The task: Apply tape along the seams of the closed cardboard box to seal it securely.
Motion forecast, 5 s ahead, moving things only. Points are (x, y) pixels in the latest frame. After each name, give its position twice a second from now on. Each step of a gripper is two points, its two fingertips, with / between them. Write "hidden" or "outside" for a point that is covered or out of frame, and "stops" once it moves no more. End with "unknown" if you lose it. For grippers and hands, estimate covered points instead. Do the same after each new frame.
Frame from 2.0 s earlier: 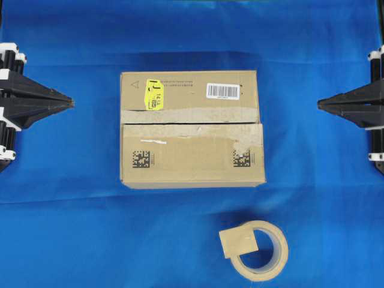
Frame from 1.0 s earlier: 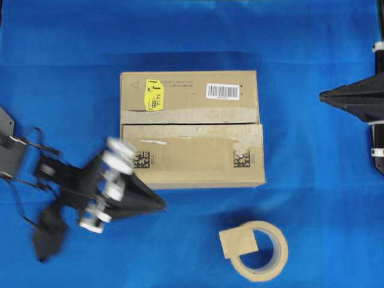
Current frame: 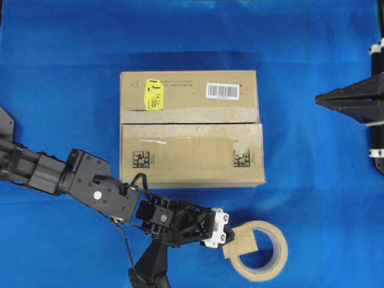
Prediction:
piece of beige tape: (238, 241) (237, 241) (235, 241) (242, 239) (238, 215) (209, 148) (202, 125) (195, 120) (192, 119) stops
robot's left gripper: (235, 242)/(211, 240) (234, 243)/(219, 242) (227, 243)/(225, 243) (241, 253)/(239, 252) (231, 224)/(229, 224) (201, 147)/(199, 148) (191, 124)/(190, 125) (183, 116)/(182, 117) (180, 119)/(178, 120) stops
robot's right gripper: (323, 105)/(323, 99) (320, 107)/(319, 100) (318, 108)/(318, 102) (317, 108)/(317, 102) (316, 108)/(316, 102) (310, 111)/(310, 105) (301, 113)/(300, 107) (289, 116)/(288, 111) (276, 118)/(275, 113) (227, 130)/(227, 92) (196, 127)/(198, 98)

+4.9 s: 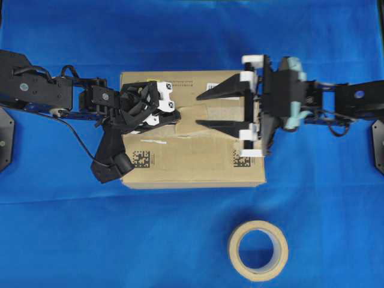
robot's left gripper: (180, 120)/(178, 121) (180, 120)/(178, 121) (180, 120)/(178, 121) (179, 120)/(178, 121) (182, 118)/(179, 119) (193, 111)/(168, 120) (189, 109)/(160, 113) (192, 108)/(163, 112) (185, 102)/(166, 125) (183, 113)/(181, 124) (200, 116)/(200, 119)
robot's right gripper: (200, 126)/(201, 95) (189, 131)/(191, 104) (190, 130)/(192, 107) (191, 131)/(193, 108) (191, 131)/(193, 108) (191, 131)/(193, 108) (191, 131)/(193, 108) (192, 131)/(194, 108) (205, 131)/(207, 108) (209, 106)/(209, 102) (188, 107)/(188, 103)

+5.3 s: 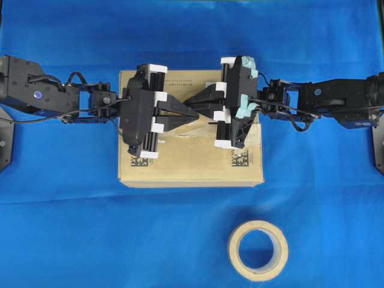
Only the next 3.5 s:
robot's left gripper: (197, 112)/(197, 115) (194, 117)/(194, 119) (176, 114)/(176, 116) (172, 121)/(172, 123) (187, 129)/(187, 131) (183, 130)/(183, 133) (159, 129)/(159, 132) (121, 115)/(121, 118)
robot's right gripper: (186, 109)/(186, 105) (185, 110)/(186, 105) (200, 115)/(200, 111) (209, 111)/(210, 107) (182, 120)/(183, 116) (186, 125)/(187, 121) (215, 126)/(215, 122) (258, 112)/(258, 107)

